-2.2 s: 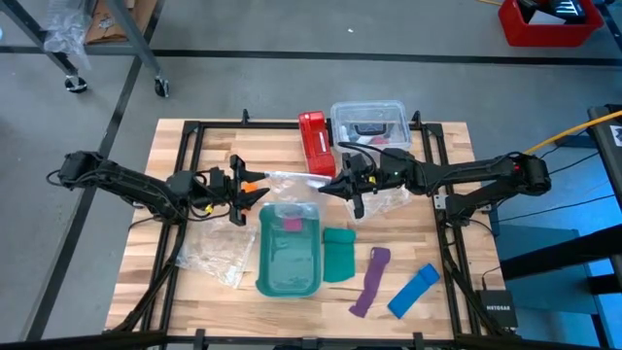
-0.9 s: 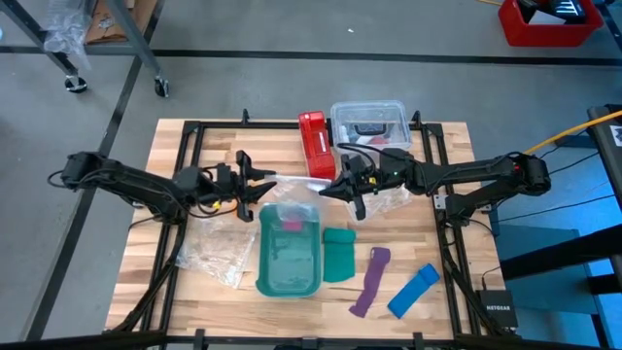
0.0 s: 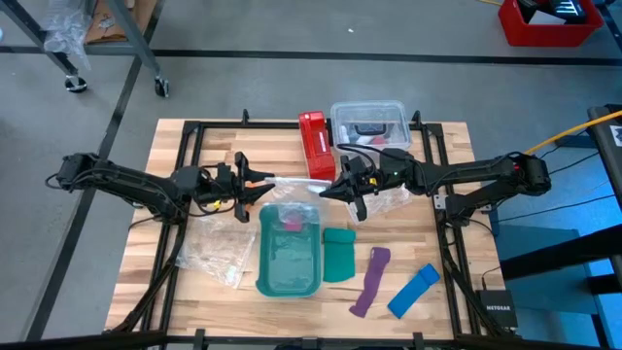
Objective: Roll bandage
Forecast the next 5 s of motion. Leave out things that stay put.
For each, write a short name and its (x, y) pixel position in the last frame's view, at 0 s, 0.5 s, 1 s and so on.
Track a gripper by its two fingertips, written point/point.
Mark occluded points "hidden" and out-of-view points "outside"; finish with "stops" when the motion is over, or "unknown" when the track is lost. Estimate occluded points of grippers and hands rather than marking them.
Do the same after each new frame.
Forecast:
clear zip bag: (297, 199) (297, 199) (297, 199) (297, 199) (299, 200) (296, 196) (284, 186) (287, 197) (313, 198) (321, 202) (320, 201)
robot's left gripper: (275, 177)/(276, 185) (274, 176)/(274, 184) (275, 179)/(275, 184) (275, 179)/(275, 183) (275, 181)/(275, 181) (276, 180)/(276, 180) (261, 164)/(261, 164) (274, 183)/(274, 183) (307, 186)/(307, 186) (319, 188)/(319, 188) (319, 187)/(319, 187)
robot's right gripper: (320, 193)/(320, 193) (320, 193)/(320, 193) (320, 193)/(320, 193) (320, 193)/(320, 193) (321, 194)/(320, 192) (325, 203)/(321, 196) (323, 186)/(322, 177) (322, 178)/(321, 169) (323, 181)/(321, 173) (323, 185)/(321, 177) (323, 195)/(321, 187)

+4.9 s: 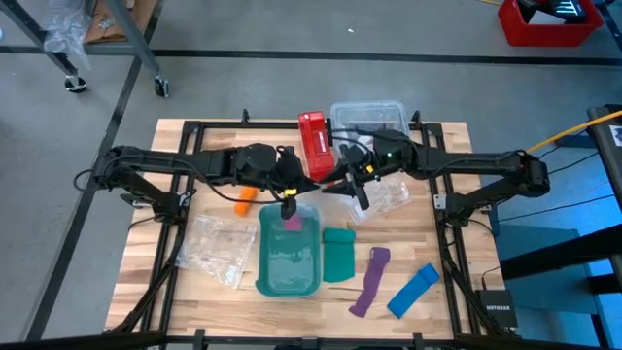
clear zip bag: (320, 201) (320, 201) (320, 201) (320, 202) (318, 204) (313, 206) (307, 207) (312, 213) (320, 213) (313, 198) (309, 201)
robot's left gripper: (319, 187)/(319, 187) (319, 187)/(319, 187) (319, 187)/(319, 187) (318, 187)/(318, 187) (319, 187)/(319, 187) (317, 184)/(317, 184) (313, 178)/(313, 178) (305, 187)/(305, 187) (306, 199)/(306, 199) (309, 184)/(309, 184) (308, 196)/(308, 196)
robot's right gripper: (323, 191)/(321, 183) (322, 194)/(320, 185) (321, 189)/(321, 188) (322, 189)/(321, 188) (324, 194)/(323, 193) (329, 203)/(329, 202) (335, 223)/(334, 221) (333, 207)/(333, 205) (331, 189)/(331, 188) (338, 199)/(338, 198) (335, 199)/(334, 198)

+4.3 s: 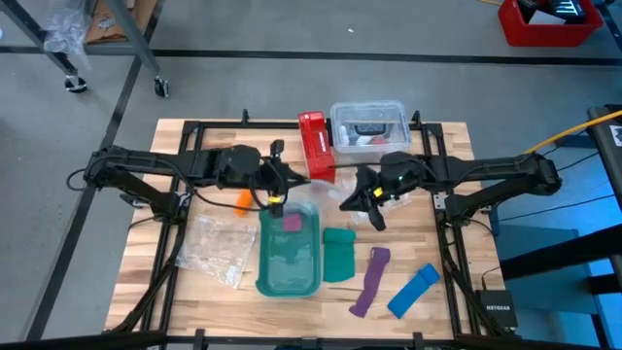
clear zip bag: (315, 197) (311, 200) (307, 203) (303, 205) (302, 209) (301, 213) (301, 216) (304, 216) (316, 200) (338, 179) (347, 173)
robot's left gripper: (310, 181)/(310, 181) (308, 195)/(308, 195) (309, 195)/(309, 195) (306, 198)/(306, 198) (308, 199)/(308, 199) (312, 197)/(312, 197) (315, 201)/(315, 201) (313, 203)/(313, 204) (308, 176)/(308, 189) (301, 182)/(301, 194) (259, 184)/(262, 194)
robot's right gripper: (341, 208)/(341, 207) (334, 192)/(334, 190) (333, 203)/(333, 201) (325, 212)/(324, 203) (324, 212)/(323, 201) (322, 209)/(322, 205) (317, 208)/(317, 208) (321, 209)/(321, 209) (333, 200)/(333, 200) (365, 166)/(365, 166) (376, 174)/(376, 173)

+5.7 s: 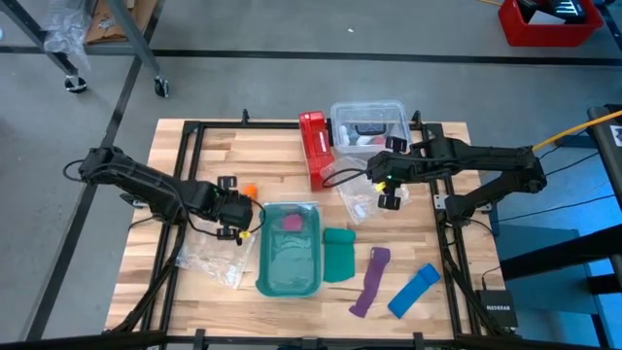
robot's left gripper: (238, 202)/(238, 211) (243, 208)/(240, 217) (246, 203)/(243, 211) (249, 209)/(247, 216) (243, 209)/(241, 216) (241, 209)/(238, 215) (241, 207)/(238, 214) (241, 200)/(239, 206) stops

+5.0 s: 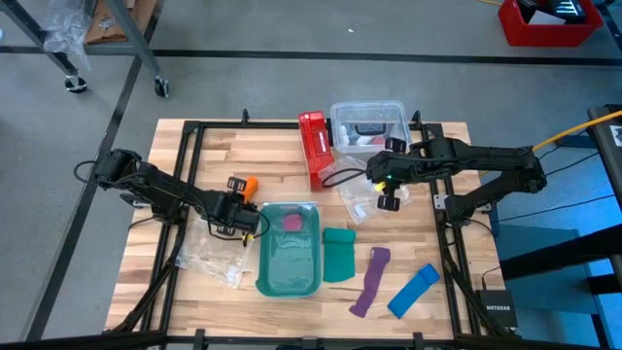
orange bandage roll: (247, 193) (247, 192) (247, 192) (248, 193) (248, 193) (249, 191) (249, 190) (249, 186) (250, 181) (251, 177) (255, 177)
robot's left gripper: (240, 199)/(239, 203) (253, 199)/(251, 210) (247, 198)/(245, 208) (241, 194)/(240, 204) (244, 197)/(242, 207) (243, 191)/(242, 201) (245, 193)/(243, 204) (245, 186)/(244, 197) (244, 182)/(244, 188) (246, 180)/(246, 180) (250, 182)/(250, 182)

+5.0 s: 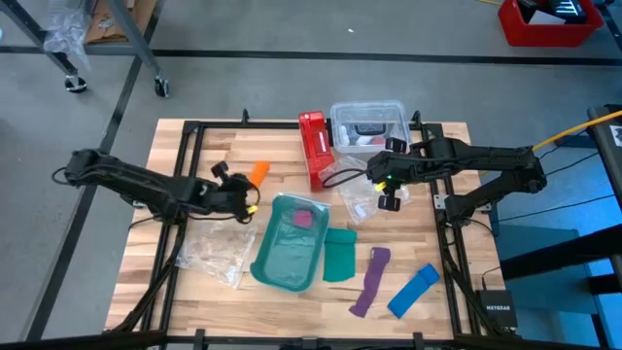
clear zip bag: (348, 177) (335, 182) (322, 197) (314, 198) (306, 196) (305, 195) (305, 196) (307, 201) (309, 205) stops
orange bandage roll: (256, 177) (281, 176) (289, 172) (299, 178) (311, 187) (313, 184) (314, 184) (313, 192) (312, 199) stops
robot's left gripper: (250, 182)/(250, 182) (272, 184)/(272, 184) (280, 182)/(280, 182) (293, 192)/(293, 192) (301, 198)/(301, 198) (302, 194)/(302, 194) (302, 193)/(302, 193) (302, 203)/(302, 203) (300, 209)/(300, 209) stops
robot's right gripper: (376, 177)/(376, 177) (366, 175)/(366, 175) (354, 180)/(354, 180) (341, 180)/(341, 180) (336, 180)/(336, 179) (335, 180)/(335, 180) (333, 181)/(333, 180) (336, 183)/(336, 182) (339, 194)/(339, 193) (336, 191)/(336, 191) (332, 189)/(332, 189)

